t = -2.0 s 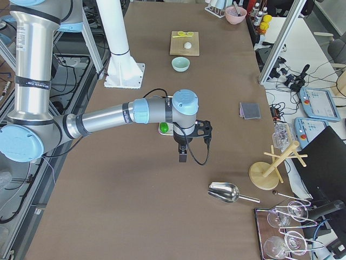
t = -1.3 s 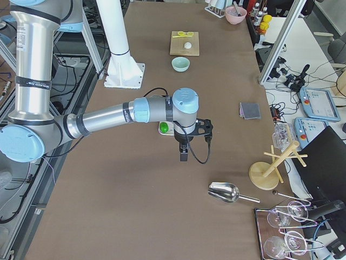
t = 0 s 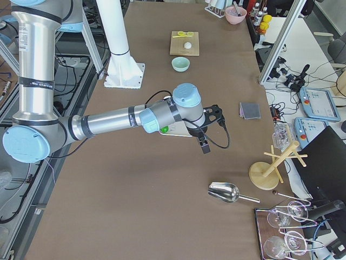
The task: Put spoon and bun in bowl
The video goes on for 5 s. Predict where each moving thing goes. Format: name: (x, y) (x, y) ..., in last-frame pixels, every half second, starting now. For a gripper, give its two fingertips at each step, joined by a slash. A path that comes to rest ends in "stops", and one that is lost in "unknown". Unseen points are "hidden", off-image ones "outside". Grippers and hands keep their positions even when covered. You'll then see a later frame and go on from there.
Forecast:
white spoon: hidden hidden (185, 108) (185, 108) (185, 108) (186, 105) (187, 95) (188, 84) (186, 75) (184, 67) (183, 64)
right gripper: (207, 153)/(205, 149) (203, 134)/(202, 130) (199, 115)/(198, 111) (193, 111)/(192, 107) (189, 110)/(189, 107) (188, 108)/(188, 104) (189, 97)/(189, 94) (189, 85)/(190, 83) (186, 77)/(187, 74) (183, 68)/(184, 66) (181, 62)/(183, 61)

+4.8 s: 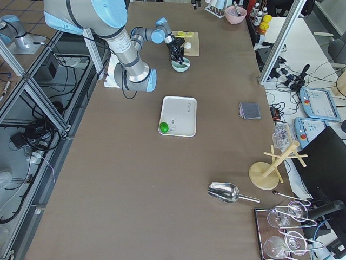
right gripper: (181, 64)/(182, 61) (180, 60)/(184, 60) (190, 69)/(193, 69) (204, 83)/(203, 80) (206, 86)/(205, 83) (207, 89)/(206, 86) (208, 92)/(208, 89) (208, 93)/(207, 89) (209, 96)/(208, 93) (210, 108)/(209, 104) (208, 143)/(208, 140)
left gripper: (195, 9)/(195, 7) (196, 10)/(196, 7) (194, 20)/(194, 17) (192, 34)/(192, 31) (191, 38)/(190, 35) (189, 43)/(189, 40) (187, 48)/(187, 45) (183, 57)/(183, 54) (184, 55)/(185, 51) (186, 47)/(189, 43) (191, 25)/(193, 22)

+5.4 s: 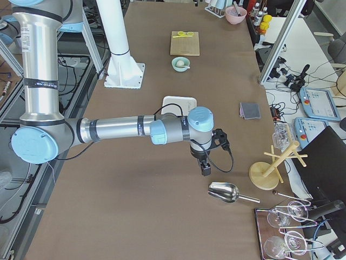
right gripper: (207, 175)/(206, 171) (201, 180)/(200, 175) (195, 185)/(195, 180) (192, 186)/(192, 182) (190, 187)/(190, 182) (190, 186)/(190, 181) (189, 185)/(189, 180) (189, 184)/(189, 180) stops

